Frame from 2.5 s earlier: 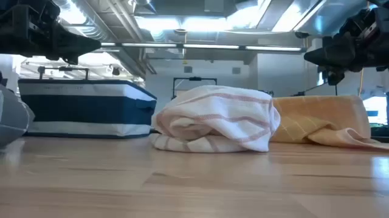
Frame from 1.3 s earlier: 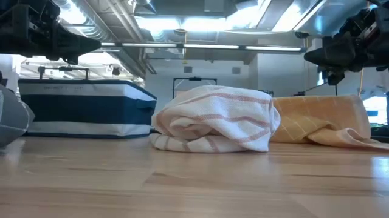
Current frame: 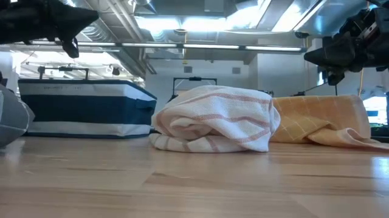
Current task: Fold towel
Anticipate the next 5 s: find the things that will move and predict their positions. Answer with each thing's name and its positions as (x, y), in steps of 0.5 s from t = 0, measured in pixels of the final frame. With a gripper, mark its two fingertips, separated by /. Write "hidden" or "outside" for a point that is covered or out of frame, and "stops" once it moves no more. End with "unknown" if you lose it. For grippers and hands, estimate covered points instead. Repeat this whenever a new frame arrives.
white towel with red stripes: (216, 121) (216, 121) (216, 121) (216, 121) (216, 121) (216, 121) (217, 121) (214, 102) (212, 98) (206, 102) (202, 102)
robot's left gripper: (97, 13)/(96, 13) outside outside (203, 51)/(209, 45) (190, 108)/(195, 109) (182, 136)/(185, 138) (189, 129)/(189, 129) (197, 27)/(197, 27) (191, 24)/(191, 24) stops
robot's right gripper: (304, 58)/(304, 58) (304, 58)/(303, 58) (303, 52)/(303, 53) (303, 49)/(302, 51) (302, 56)/(301, 60) (302, 59)/(301, 62) (302, 59)/(301, 62) (306, 33)/(304, 37) (280, 19)/(275, 29) (215, 63)/(209, 61) (198, 94)/(194, 86)

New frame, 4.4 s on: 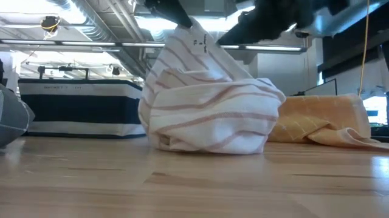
white towel with red stripes: (207, 102) (202, 104) (201, 97) (228, 97) (263, 104) (242, 106) (236, 109) (238, 111) (239, 110) (246, 112) (255, 116)
robot's left gripper: (189, 26)/(189, 26) (189, 26)/(189, 26) (188, 26)/(189, 25) (179, 29)/(179, 29) outside outside outside outside outside (176, 18)/(176, 14) (149, 107)/(147, 111)
robot's right gripper: (221, 46)/(216, 47) (202, 96)/(197, 86) (197, 73)/(196, 72) outside (361, 4)/(360, 5) (377, 70)/(372, 74) outside outside/(210, 1) (204, 2)/(204, 3) (221, 9)/(221, 10) (256, 57)/(256, 57)

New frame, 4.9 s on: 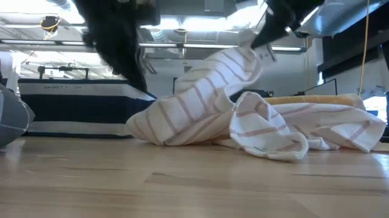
white towel with red stripes: (255, 116) (256, 118) (257, 121) (261, 122) (260, 122) (249, 115) (236, 106) (253, 120) (258, 124) stops
robot's left gripper: (146, 94)/(144, 96) (141, 124)/(134, 127) (171, 128)/(169, 134) (174, 133)/(173, 141) (166, 130)/(165, 130) outside (145, 37)/(145, 37) (170, 109)/(170, 109) (123, 91)/(118, 95) (111, 121)/(106, 129) (120, 126)/(120, 127)
robot's right gripper: (253, 49)/(253, 49) (269, 83)/(270, 83) (270, 87)/(270, 87) (270, 87)/(270, 87) (270, 88)/(270, 88) (266, 22)/(266, 22) (270, 27)/(270, 27) (296, 95)/(297, 95) stops

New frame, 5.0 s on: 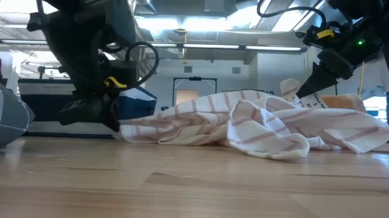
white towel with red stripes: (258, 124) (240, 89) (229, 66) (223, 49) (230, 51) (222, 51) (221, 52) (215, 54) (205, 50) (197, 63) (204, 93)
robot's left gripper: (120, 126)/(120, 127) (128, 20)/(128, 20) outside outside outside outside outside outside outside outside outside
robot's right gripper: (297, 96)/(297, 96) (276, 17)/(276, 17) outside outside outside outside outside outside outside outside outside

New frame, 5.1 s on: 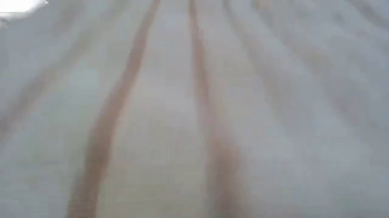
white towel with red stripes: (207, 100) (221, 103) (210, 102) (204, 111) (199, 120) (192, 124) (186, 128) (185, 128) (185, 128) (202, 117) (202, 108)
robot's left gripper: outside outside outside outside (108, 14)/(107, 14) (110, 19)/(110, 19) (110, 19)/(110, 19) (110, 19)/(110, 19) (111, 19)/(110, 19) outside outside
robot's right gripper: outside outside outside (287, 30)/(287, 30) (296, 85)/(296, 85) (306, 128)/(307, 128) (325, 123)/(324, 126) (314, 128)/(299, 121) (302, 135)/(294, 130) (292, 55)/(291, 55) (285, 30)/(285, 30)

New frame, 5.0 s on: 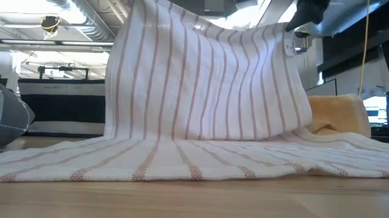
white towel with red stripes: (202, 108) (202, 112) (200, 109) (199, 106) (198, 103) (203, 99) (205, 101) (205, 102) (206, 102) (205, 104) (207, 114)
robot's left gripper: outside outside outside outside outside outside outside outside (97, 8)/(97, 8) outside (82, 31)/(81, 31)
robot's right gripper: (285, 30)/(285, 30) (275, 19)/(275, 19) (302, 39)/(302, 39) (293, 19)/(293, 19) (297, 31)/(297, 30) (329, 33)/(329, 33) (305, 7)/(305, 7) (334, 27)/(333, 27) (317, 32)/(316, 32) (301, 10)/(301, 10) (358, 72)/(357, 72)

